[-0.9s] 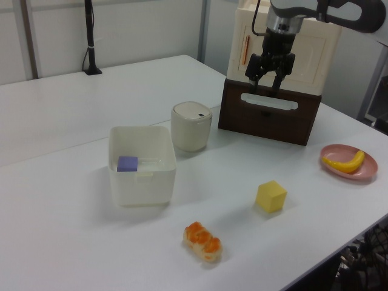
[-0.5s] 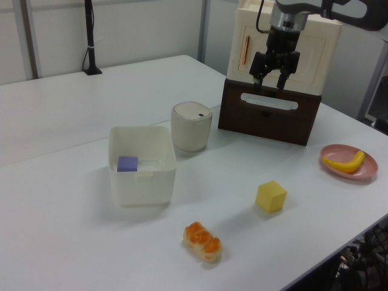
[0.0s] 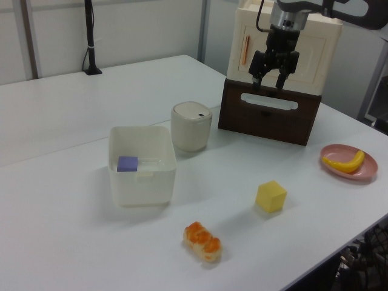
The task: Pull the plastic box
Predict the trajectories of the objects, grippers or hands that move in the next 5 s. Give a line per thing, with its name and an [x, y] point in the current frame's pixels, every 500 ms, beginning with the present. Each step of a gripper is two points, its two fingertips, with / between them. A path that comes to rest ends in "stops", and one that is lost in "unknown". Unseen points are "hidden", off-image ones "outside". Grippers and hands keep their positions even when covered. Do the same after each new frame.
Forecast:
white plastic box: [143, 164] [143, 164] [143, 164] [143, 164] [143, 164] [143, 164] [143, 164] [143, 164] [144, 164] [153, 164] [167, 165]
purple cube: [127, 166] [127, 166] [127, 166] [127, 166] [127, 166] [127, 166] [127, 166] [127, 166] [128, 166] [137, 166] [151, 166]
gripper: [278, 88]/[256, 91] [278, 89]/[255, 92] [269, 88]/[248, 91] [231, 97]/[213, 105] [192, 118]/[179, 131] [179, 118]/[174, 134] [171, 127]/[171, 145] [165, 141]/[167, 161] [167, 142]/[170, 161] [176, 146]/[179, 165] [191, 148]/[194, 167]

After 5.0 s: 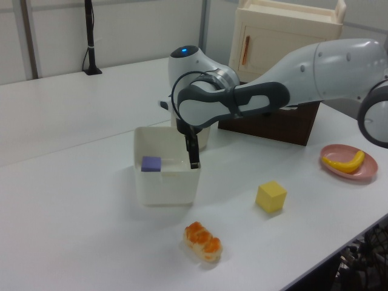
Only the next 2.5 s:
white plastic box: [167, 165] [180, 165] [186, 165] stops
purple cube: [152, 166] [165, 166] [170, 166] stops
gripper: [191, 148]/[194, 167] [209, 148]/[211, 167] [209, 140]/[206, 159] [219, 115]/[203, 130] [262, 86]/[236, 94] [275, 92]/[248, 96]

